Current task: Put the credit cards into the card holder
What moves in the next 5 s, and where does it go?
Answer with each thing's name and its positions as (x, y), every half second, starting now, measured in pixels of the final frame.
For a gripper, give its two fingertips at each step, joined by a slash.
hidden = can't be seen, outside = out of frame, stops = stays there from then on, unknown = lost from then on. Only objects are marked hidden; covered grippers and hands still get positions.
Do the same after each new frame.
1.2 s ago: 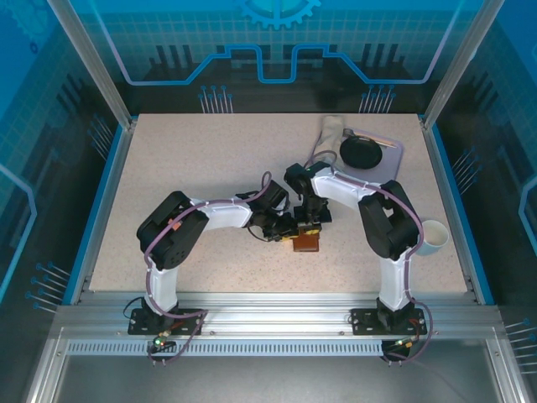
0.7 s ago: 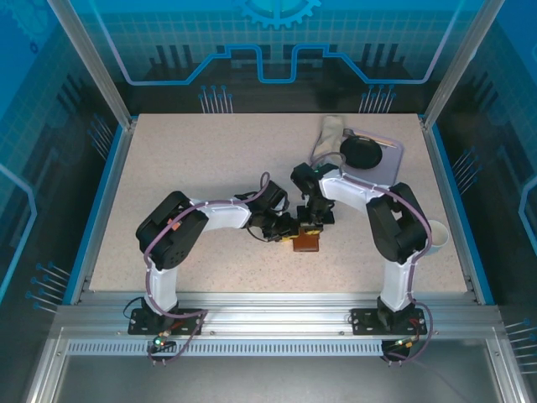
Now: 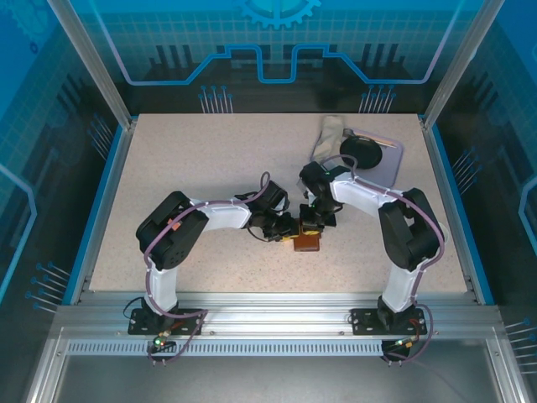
robot's left gripper: (292, 237)/(296, 235) (292, 237)/(297, 235) (287, 232)/(296, 228) (285, 231)/(295, 227) (286, 232)/(296, 228) (290, 233)/(297, 231) (292, 234)/(297, 232) (293, 234)/(298, 233) (293, 234)/(298, 233) (291, 234)/(298, 232) (240, 191)/(268, 189)
robot's right gripper: (308, 233)/(308, 233) (314, 230)/(318, 230) (313, 232)/(317, 233) (312, 232)/(316, 233) (310, 233)/(314, 234) (309, 233)/(312, 234) (310, 232)/(314, 233) (308, 231)/(311, 232) (309, 232)/(311, 232) (308, 231)/(313, 231) (349, 198)/(377, 198)

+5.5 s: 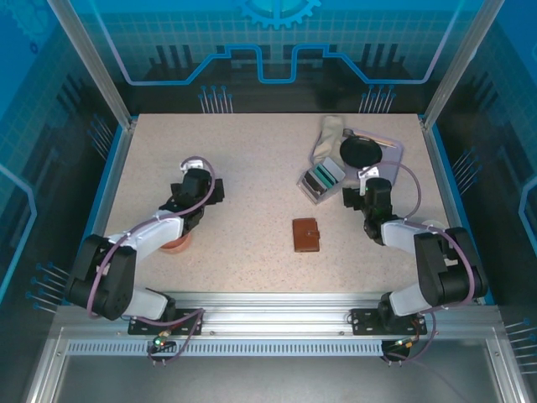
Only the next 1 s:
robot's left gripper: (184, 186)/(214, 183) (174, 186)/(204, 182) (172, 191)/(200, 189)

